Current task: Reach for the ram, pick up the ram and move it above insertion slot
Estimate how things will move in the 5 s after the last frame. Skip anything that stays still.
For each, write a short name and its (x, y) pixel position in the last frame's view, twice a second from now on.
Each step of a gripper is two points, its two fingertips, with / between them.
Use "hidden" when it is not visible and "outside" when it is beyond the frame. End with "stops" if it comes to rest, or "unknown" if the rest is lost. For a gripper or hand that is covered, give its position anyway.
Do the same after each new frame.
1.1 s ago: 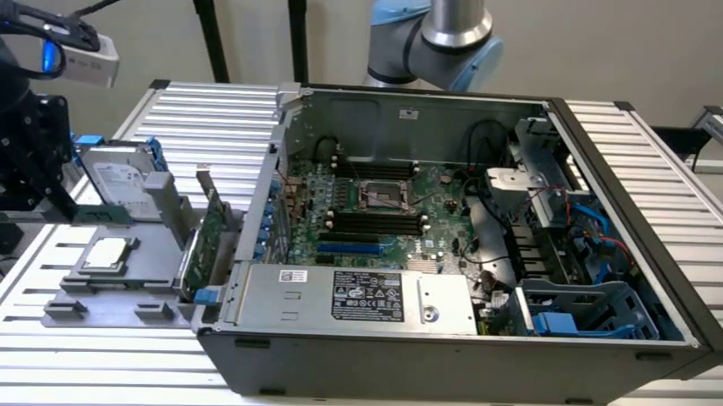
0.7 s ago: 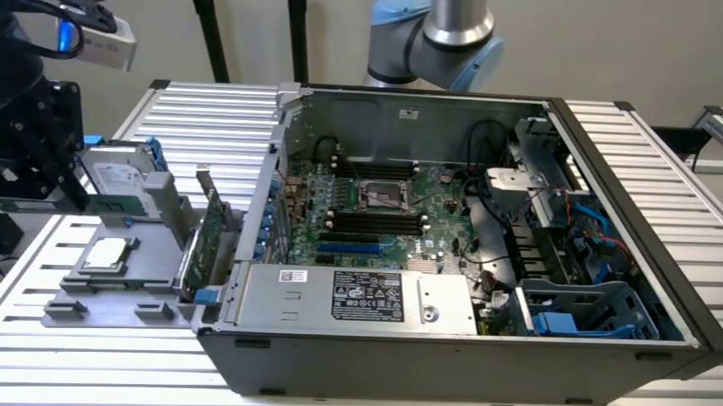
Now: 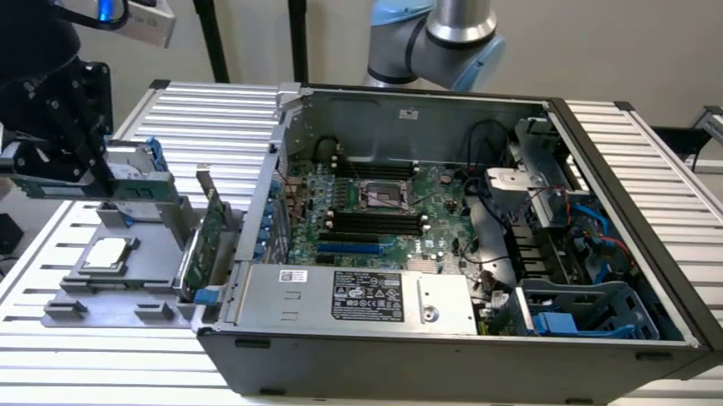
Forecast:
green RAM stick: (95, 189) (117, 183) (140, 178) (163, 173) (185, 169) (207, 164) (228, 158) (248, 154) (266, 149) (284, 143) (302, 138)
gripper: (119, 188)/(118, 191) (144, 180)/(142, 183) (167, 175)/(166, 178) (190, 171)/(189, 174) (212, 167)/(211, 170) (234, 163)/(233, 165) (254, 158)/(253, 161) (272, 153)/(272, 155) (290, 147)/(289, 150) (307, 142)/(307, 144) (323, 136)/(323, 138)

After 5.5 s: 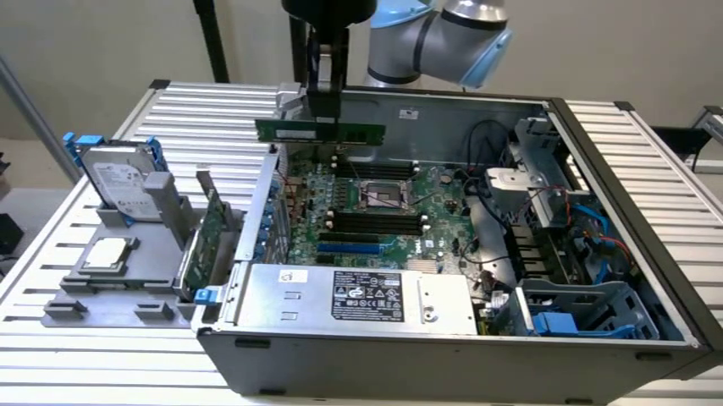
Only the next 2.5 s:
green RAM stick: (320, 132) (342, 130) (362, 129) (380, 129) (390, 131) (396, 133)
gripper: (341, 131)/(341, 134) (362, 129)/(362, 131) (380, 128)/(381, 131) (396, 129)/(396, 131) (408, 131)/(408, 133) (414, 134)/(415, 136)

